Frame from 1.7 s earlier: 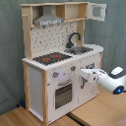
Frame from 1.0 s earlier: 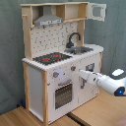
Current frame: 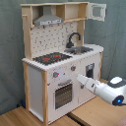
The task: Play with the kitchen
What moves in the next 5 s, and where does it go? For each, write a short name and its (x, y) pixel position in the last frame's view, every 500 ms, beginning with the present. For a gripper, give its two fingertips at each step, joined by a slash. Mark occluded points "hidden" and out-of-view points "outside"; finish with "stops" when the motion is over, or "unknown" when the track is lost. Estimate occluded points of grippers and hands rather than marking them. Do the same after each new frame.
white robot gripper: (77, 75)/(81, 82) (77, 75)/(81, 83) (77, 75)/(81, 84) (77, 78)/(81, 87) (78, 78)/(80, 88) (77, 78)/(79, 88) (77, 78)/(77, 88) (75, 77)/(75, 88) (73, 78)/(73, 89) (70, 78)/(72, 89) (69, 78)/(71, 87)

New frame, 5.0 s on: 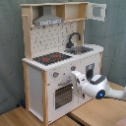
white toy oven door with window: (64, 96) (65, 97) (66, 98) (67, 99) (67, 99) (67, 99) (67, 99) (67, 99) (67, 99) (67, 99) (68, 100)
white robot gripper: (69, 78)/(71, 87) (71, 81)/(71, 85) (72, 83)/(73, 85) (74, 83)/(74, 86) (76, 83)/(77, 86) (78, 83)/(78, 87) (80, 83)/(80, 89) (79, 81)/(79, 90) (75, 81)/(76, 90) (73, 82)/(74, 89) (75, 85)/(75, 88)

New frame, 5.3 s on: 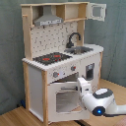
white robot gripper: (76, 87)/(76, 90) (76, 89)/(76, 91) (76, 89)/(76, 93) (74, 89)/(75, 96) (71, 88)/(72, 99) (69, 83)/(70, 94) (67, 77)/(69, 88) (67, 71)/(70, 82) (67, 67)/(71, 77) (69, 63)/(74, 73) (72, 59)/(77, 69)

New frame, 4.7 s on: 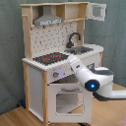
white robot gripper: (70, 62)/(75, 71) (73, 58)/(78, 68) (76, 55)/(82, 64) (80, 54)/(87, 62) (83, 55)/(91, 62) (82, 58)/(92, 64) (82, 61)/(93, 66) (81, 64)/(93, 68) (80, 67)/(92, 70) (80, 70)/(92, 73) (79, 73)/(92, 75)

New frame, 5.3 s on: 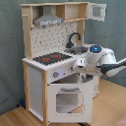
white toy oven door with window: (70, 103) (70, 103) (70, 103) (70, 103) (70, 103) (70, 103) (70, 103) (71, 106) (71, 107) (71, 107) (70, 108)
white robot gripper: (79, 75)/(91, 77) (78, 77)/(91, 79) (78, 78)/(91, 80) (78, 80)/(91, 82) (78, 81)/(91, 83) (79, 85)/(92, 87) (80, 90)/(93, 92) (81, 93)/(94, 94) (82, 94)/(95, 96) (83, 95)/(95, 98) (83, 96)/(96, 99)

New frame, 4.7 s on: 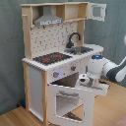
white robot gripper: (83, 95)/(95, 98) (83, 96)/(96, 100) (82, 97)/(95, 101) (81, 97)/(94, 101) (80, 97)/(92, 101) (79, 93)/(91, 98) (79, 90)/(92, 95) (80, 88)/(93, 93) (81, 85)/(94, 90) (81, 80)/(94, 85) (81, 75)/(93, 80)

